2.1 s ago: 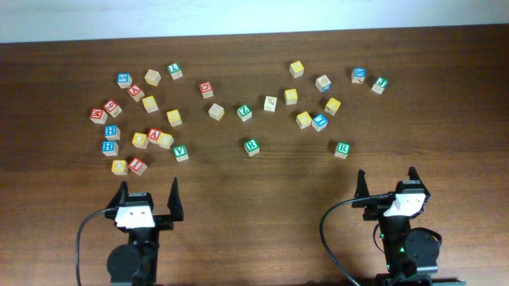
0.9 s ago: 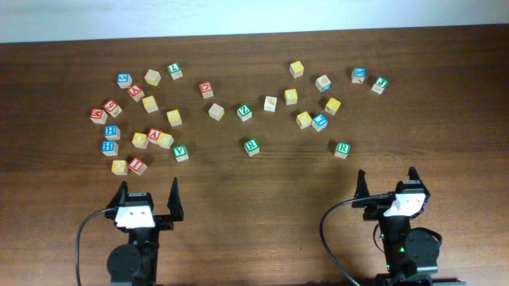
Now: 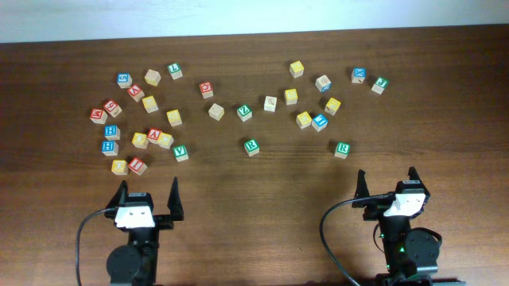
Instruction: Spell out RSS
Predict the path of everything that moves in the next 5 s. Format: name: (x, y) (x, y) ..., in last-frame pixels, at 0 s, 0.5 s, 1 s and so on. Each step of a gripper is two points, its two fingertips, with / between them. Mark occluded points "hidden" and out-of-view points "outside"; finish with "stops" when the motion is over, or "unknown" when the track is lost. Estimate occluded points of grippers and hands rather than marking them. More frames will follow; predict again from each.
robot's left gripper: (127, 181)/(171, 180) (132, 172)/(187, 191) (165, 116)/(209, 144) (199, 120)/(232, 125) (214, 151)/(254, 148) (227, 167)/(262, 154) (234, 168)/(270, 156) (233, 175)/(267, 161) (232, 177)/(266, 163) (236, 167)/(268, 152) (226, 147)/(256, 130)

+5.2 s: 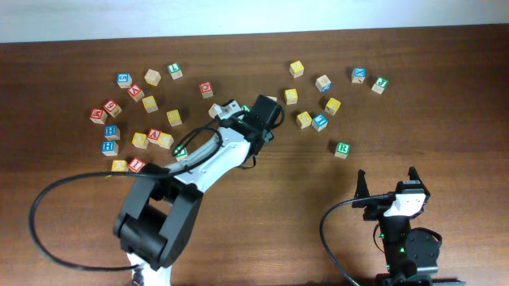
robot's left gripper: (226, 148)/(256, 131) (233, 152)/(263, 135) (236, 153)/(267, 137) (238, 148)/(262, 135) (239, 150)/(259, 140) (240, 148)/(257, 141) (240, 148)/(255, 142) (243, 147)/(251, 144) (228, 164)/(238, 161) (220, 169)/(244, 166) (227, 170)/(245, 169)

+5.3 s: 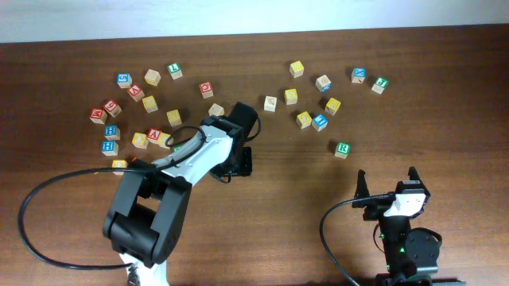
robot's left gripper: (226, 172)/(243, 171) (229, 169)/(240, 169) (225, 174)/(234, 173) (218, 185)/(226, 184) (215, 186)/(227, 185) (217, 184)/(226, 184) (216, 183)/(232, 182) (211, 175)/(240, 174) (170, 128)/(210, 119) (130, 135)/(168, 118) (147, 110)/(184, 98)

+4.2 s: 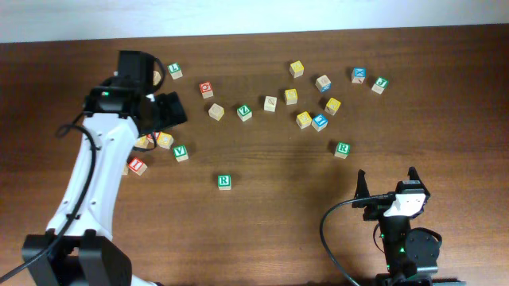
robot's left gripper: (139, 130)/(178, 114) (139, 123)/(174, 106) (153, 109)/(189, 99) (155, 116)/(183, 106) (162, 116)/(183, 109) (167, 114)/(178, 111) (164, 116)/(180, 111) (167, 118)/(178, 115) (169, 117)/(176, 115) (177, 111)/(186, 108) (160, 123)/(189, 115)

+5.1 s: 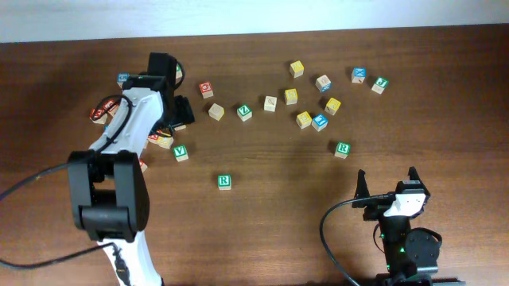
yellow S block: (178, 122) (178, 122) (178, 122) (178, 122) (184, 126) (197, 134) (211, 143) hidden hidden hidden hidden
robot's left gripper: (157, 127)/(185, 118) (160, 120)/(187, 112) (168, 125)/(186, 121) (173, 123)/(182, 120) (174, 122)/(181, 121) (177, 124)/(184, 122) (210, 144)/(218, 143) (247, 177)/(255, 177) (239, 181)/(247, 181) stops

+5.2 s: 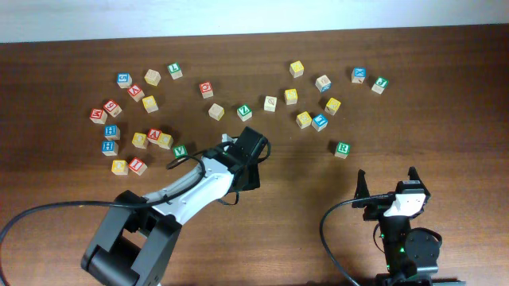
robot's left gripper: (236, 180)/(247, 179) (234, 180)/(249, 179) (238, 166)/(253, 164) (203, 144)/(241, 133) (134, 151)/(165, 126) (124, 157)/(154, 131) stops
robot's right gripper: (361, 172)/(403, 170) (361, 172)/(403, 170) (361, 172)/(403, 170) (361, 172)/(403, 170) (361, 172)/(403, 170) (361, 172)/(403, 170) (331, 185)/(357, 174) (354, 169)/(383, 151) (315, 83)/(352, 76) (277, 73)/(311, 67) (279, 84)/(304, 80)

